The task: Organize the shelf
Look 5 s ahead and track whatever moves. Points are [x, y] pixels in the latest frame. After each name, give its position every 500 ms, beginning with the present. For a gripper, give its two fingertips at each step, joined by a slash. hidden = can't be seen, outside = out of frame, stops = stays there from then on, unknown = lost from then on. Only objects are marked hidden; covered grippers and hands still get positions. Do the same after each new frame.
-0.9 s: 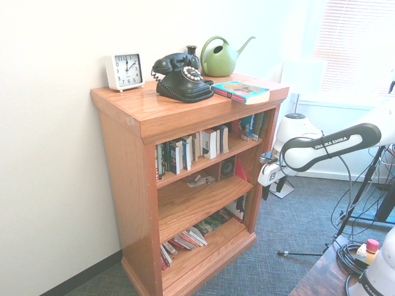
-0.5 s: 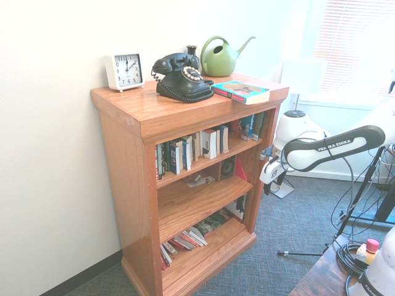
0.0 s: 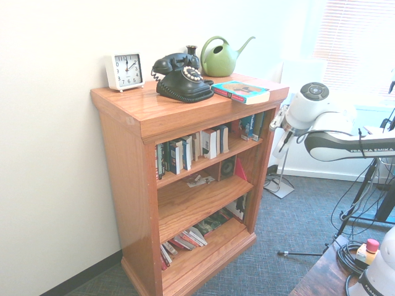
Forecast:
teal and red paperback book: [241, 92] [241, 92] [241, 92] [241, 92] [241, 92] [241, 92] [241, 92] [243, 92] [256, 84] [292, 92] [304, 108]
robot gripper: [275, 155]/[282, 142] [270, 140]/[275, 123] [264, 125]/[268, 104] [258, 115]/[262, 91] [252, 111]/[256, 88] [247, 108]/[250, 86] [246, 104]/[249, 86] [248, 100]/[250, 89] [260, 89]/[263, 82] [295, 95]/[299, 90] [307, 110]/[312, 105]

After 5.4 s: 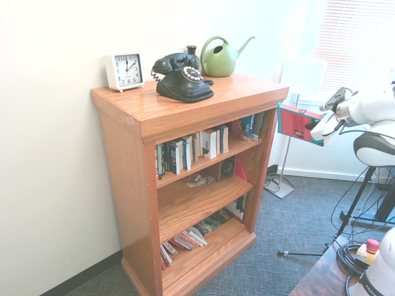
teal and red paperback book: [301, 125] [282, 140] [270, 141] [259, 141] [249, 141] [243, 142] [240, 141] [237, 140] [233, 139] stops
robot gripper: [305, 126]/[310, 123] [285, 141]/[290, 138] [273, 142]/[278, 139] [262, 142]/[267, 139] [252, 143]/[257, 140] [244, 145]/[250, 141] [240, 143]/[246, 140] [236, 140]/[242, 137] [231, 138]/[237, 135] [227, 138]/[233, 135] [224, 138]/[235, 133]

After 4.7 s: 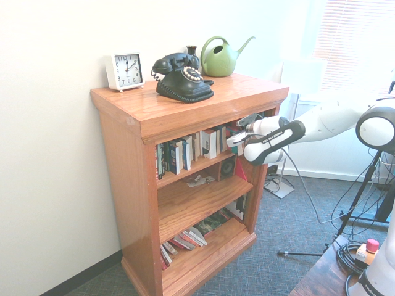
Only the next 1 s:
robot gripper: [226, 138]/[233, 135] [223, 138]/[236, 131] [230, 139]/[244, 133]

